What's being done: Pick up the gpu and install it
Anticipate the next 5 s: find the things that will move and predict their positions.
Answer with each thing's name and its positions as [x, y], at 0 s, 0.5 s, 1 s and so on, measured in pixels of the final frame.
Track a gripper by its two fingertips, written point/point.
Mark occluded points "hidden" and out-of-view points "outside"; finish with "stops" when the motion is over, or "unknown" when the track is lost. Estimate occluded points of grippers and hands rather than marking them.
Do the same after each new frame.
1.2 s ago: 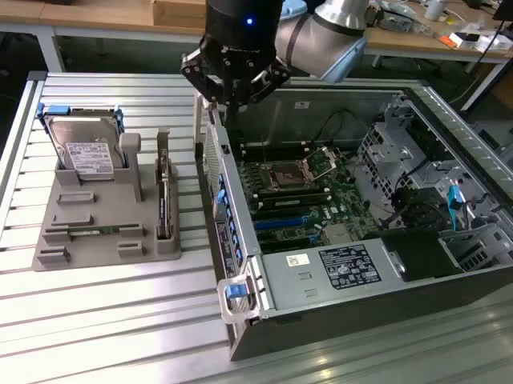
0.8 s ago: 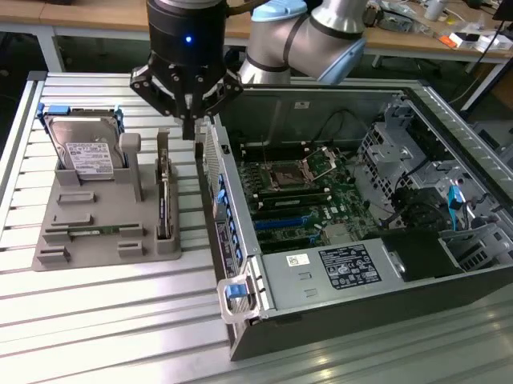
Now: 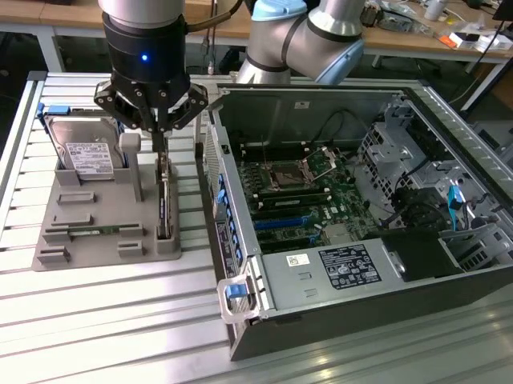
gripper: [160, 148]/[159, 148] [160, 149]/[159, 149] [171, 148]/[147, 148] [171, 154]/[147, 155] [167, 164]/[143, 164] [170, 173]/[147, 174] [172, 183]/[150, 183] [175, 190]/[154, 191] [178, 190]/[158, 191] [178, 189]/[157, 190] [173, 190]/[163, 190]

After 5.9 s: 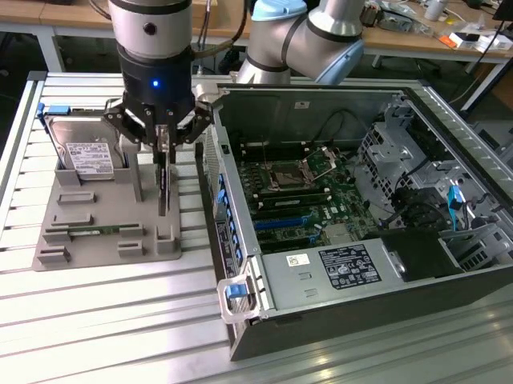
graphics card: [163, 169] [162, 142] [173, 125] [204, 122] [235, 120] [260, 119] [281, 120] [302, 120] [318, 121] [316, 122] [313, 123]
gripper: [172, 162]/[161, 162] [171, 129]/[158, 129] [170, 98]/[156, 97] [198, 98]/[184, 98] [238, 99]/[225, 98] [274, 101]/[262, 101] [307, 104]/[296, 104] [327, 106]/[316, 106] [325, 107]/[315, 108] [322, 109]/[313, 112] [319, 112]/[312, 116]

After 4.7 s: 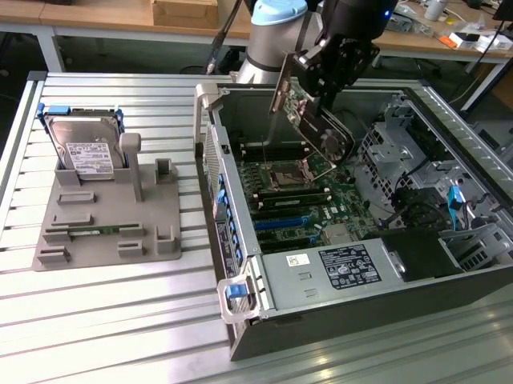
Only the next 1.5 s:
graphics card: [315, 122] [312, 124] [307, 127] [303, 131]
gripper: [321, 111]/[313, 114] [318, 114]/[311, 118] [314, 117]/[310, 123] [311, 121]/[308, 127]

